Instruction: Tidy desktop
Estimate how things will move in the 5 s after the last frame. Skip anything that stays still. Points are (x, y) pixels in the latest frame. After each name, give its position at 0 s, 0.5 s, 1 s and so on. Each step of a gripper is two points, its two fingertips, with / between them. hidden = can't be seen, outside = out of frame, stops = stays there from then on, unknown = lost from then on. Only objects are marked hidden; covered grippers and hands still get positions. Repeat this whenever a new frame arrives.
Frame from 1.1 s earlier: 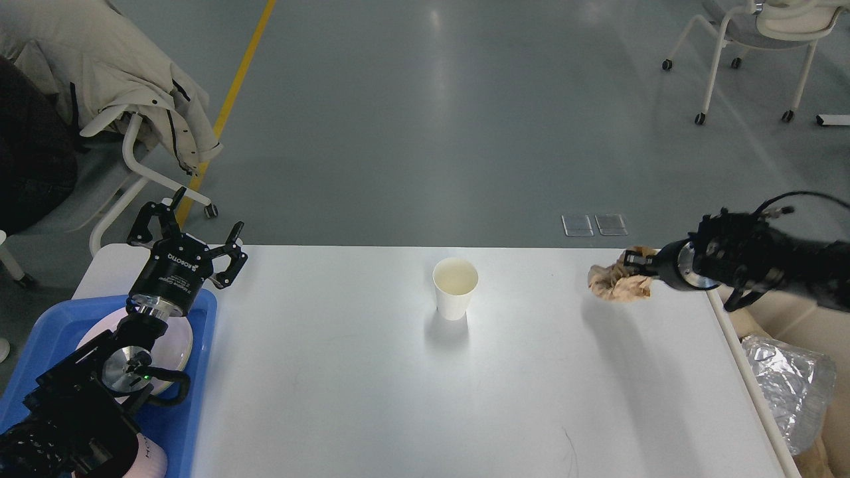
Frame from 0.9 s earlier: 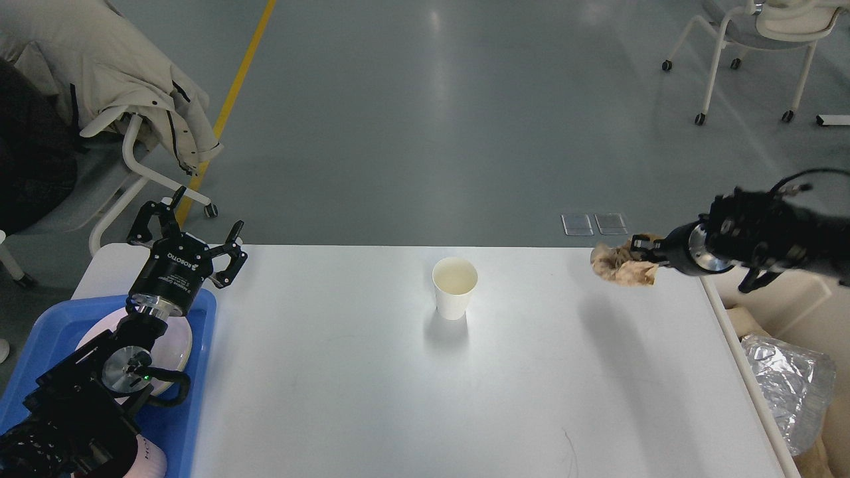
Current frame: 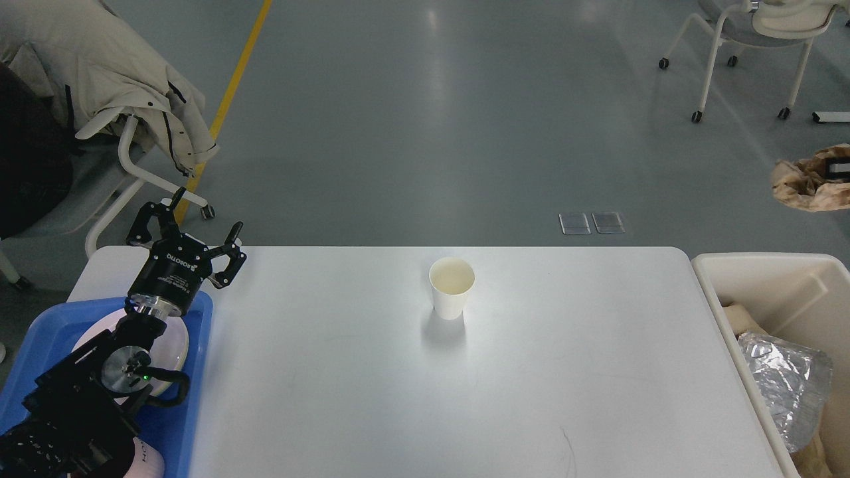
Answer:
crumpled brown paper: (813, 179) (791, 324) (793, 360) (795, 399) (792, 423) (794, 426) hidden hidden hidden hidden (789, 422)
white paper cup: (453, 288) (453, 288) (453, 288) (453, 288) (453, 288) (456, 288) (458, 288) (456, 288) (453, 288) (459, 291) (544, 172)
robot's right gripper: (844, 167)/(844, 167) (816, 351)/(816, 351) (789, 347)/outside (787, 306)/outside (574, 150)/(644, 148) (479, 180)/(535, 172) (459, 244)/(508, 246) (463, 265)/(511, 268) (465, 274)/(498, 278) (483, 280)/(483, 280) (537, 189)/(537, 189)

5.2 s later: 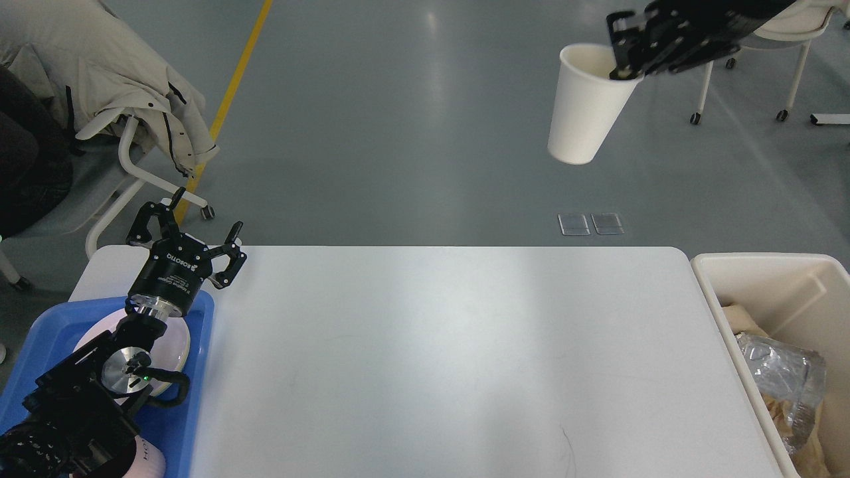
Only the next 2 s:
white paper cup: (591, 102) (750, 100) (830, 340) (796, 415) hidden
robot's right gripper: (612, 77)/(612, 77) (835, 95)/(835, 95) outside (837, 361)/outside (797, 113)/(817, 160)

